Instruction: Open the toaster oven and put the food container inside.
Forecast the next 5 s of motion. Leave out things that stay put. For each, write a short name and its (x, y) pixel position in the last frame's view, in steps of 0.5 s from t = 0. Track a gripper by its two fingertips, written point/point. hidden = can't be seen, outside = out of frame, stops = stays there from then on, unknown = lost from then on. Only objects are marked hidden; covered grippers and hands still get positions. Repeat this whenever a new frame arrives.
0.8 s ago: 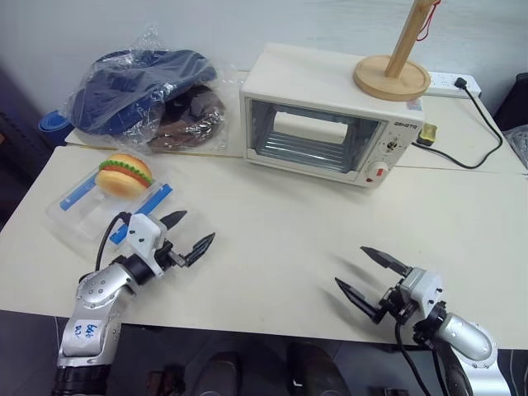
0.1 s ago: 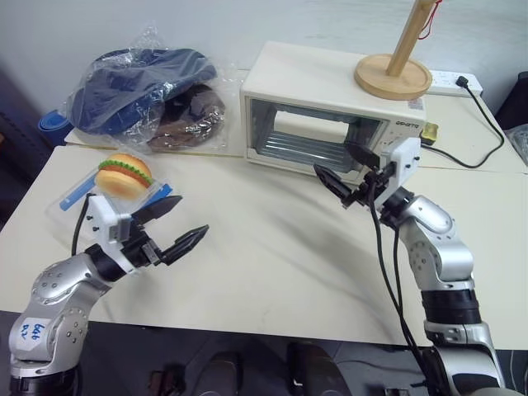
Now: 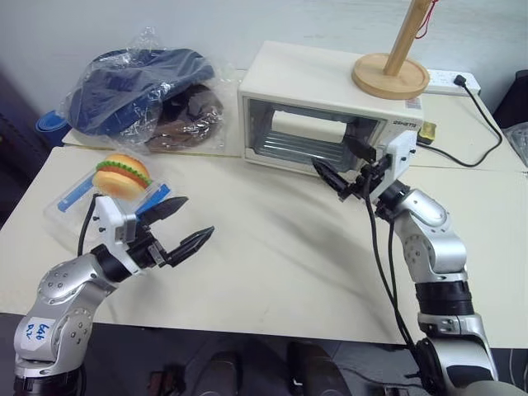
glass toaster oven door with white handle: (311, 139) (301, 156) (293, 172) (291, 192) (290, 200) (290, 200) (290, 200) (294, 200) (295, 200) (292, 200) (287, 199)
clear plastic container with blue clips: (109, 205) (107, 206) (106, 207) (107, 206) (107, 206) (107, 206) (109, 208) (180, 187) (254, 178) (281, 181) (282, 176)
toy hamburger: (123, 176) (119, 177) (116, 177) (119, 177) (120, 177) (120, 177) (124, 180) (169, 173) (239, 171) (275, 176) (278, 174)
left gripper: (188, 198)/(214, 227) (214, 157)/(226, 171) (237, 130)/(238, 132) (241, 180)/(245, 185) (202, 206)/(211, 214) (122, 213)/(126, 219) (75, 222)/(77, 226) (133, 192)/(133, 197) (203, 168)/(203, 174) (246, 155)/(247, 160) (237, 149)/(238, 154)
right gripper: (343, 136)/(311, 158) (333, 167)/(305, 196) (323, 194)/(301, 230) (369, 205)/(343, 240) (364, 202)/(340, 240) (332, 203)/(315, 245) (315, 206)/(299, 249) (336, 204)/(315, 244) (350, 212)/(324, 250) (352, 221)/(325, 258) (331, 225)/(316, 252)

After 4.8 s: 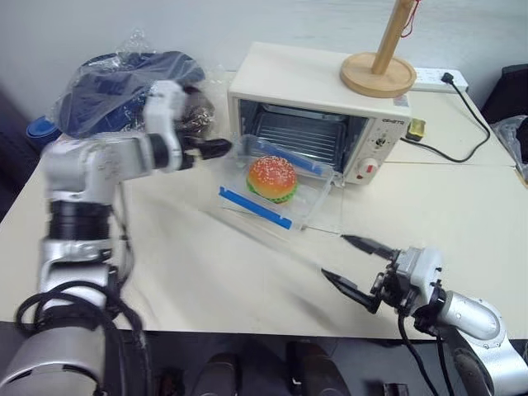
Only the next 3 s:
glass toaster oven door with white handle: (285, 199) (290, 199) (292, 199) (285, 197) (284, 191) (287, 176) (295, 150)
clear plastic container with blue clips: (276, 181) (291, 167) (302, 152) (298, 137) (299, 132) stops
toy hamburger: (271, 179) (288, 166) (301, 152) (296, 132) (297, 125) stops
left gripper: (231, 143)/(232, 148) (245, 158)/(247, 162) (253, 169)/(258, 174) (242, 164)/(251, 172) (206, 175)/(221, 196) (184, 173)/(202, 202) (169, 171)/(191, 200)
right gripper: (341, 235)/(321, 269) (317, 209)/(308, 225) (299, 185)/(298, 188) (301, 174)/(299, 178) (326, 182)/(324, 185) (335, 185)/(334, 188) (349, 161)/(347, 164)

